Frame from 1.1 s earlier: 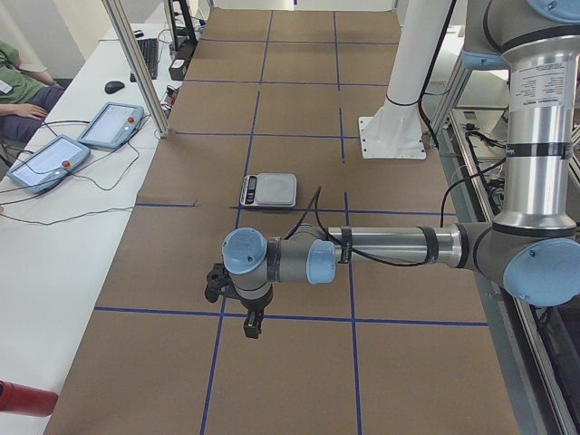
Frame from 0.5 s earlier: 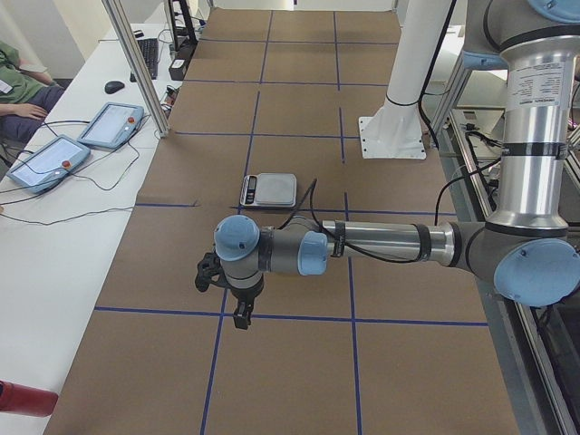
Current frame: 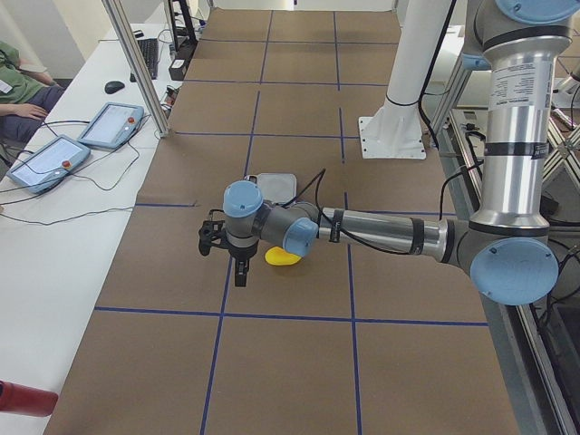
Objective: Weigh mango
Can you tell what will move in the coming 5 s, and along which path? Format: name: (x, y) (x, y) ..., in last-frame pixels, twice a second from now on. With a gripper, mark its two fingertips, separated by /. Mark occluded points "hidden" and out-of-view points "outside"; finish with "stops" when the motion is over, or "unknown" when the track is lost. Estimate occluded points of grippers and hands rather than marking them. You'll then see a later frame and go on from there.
yellow mango: (284, 256) (284, 256) (284, 256) (282, 246) (281, 234) (279, 222) (276, 209) (271, 195) (267, 183) stops
black robot gripper: (240, 286)/(242, 277) (262, 266)/(263, 257) (274, 264)/(274, 254) (277, 254)/(277, 244) (278, 243)/(278, 233) (279, 231)/(278, 221) (275, 217)/(275, 208) (271, 203)/(270, 194) (265, 192)/(265, 184) (245, 225)/(246, 218) (225, 257)/(228, 251)

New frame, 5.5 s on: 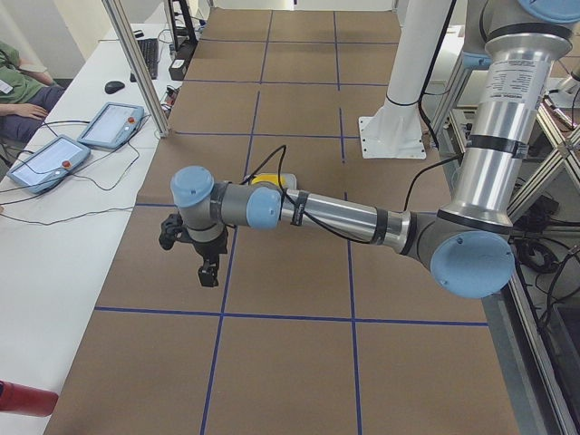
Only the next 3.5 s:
black robot gripper: (208, 286)/(211, 281) (225, 314)/(229, 308) (241, 339)/(245, 333) (244, 338)/(248, 332) (247, 338)/(250, 331) stops

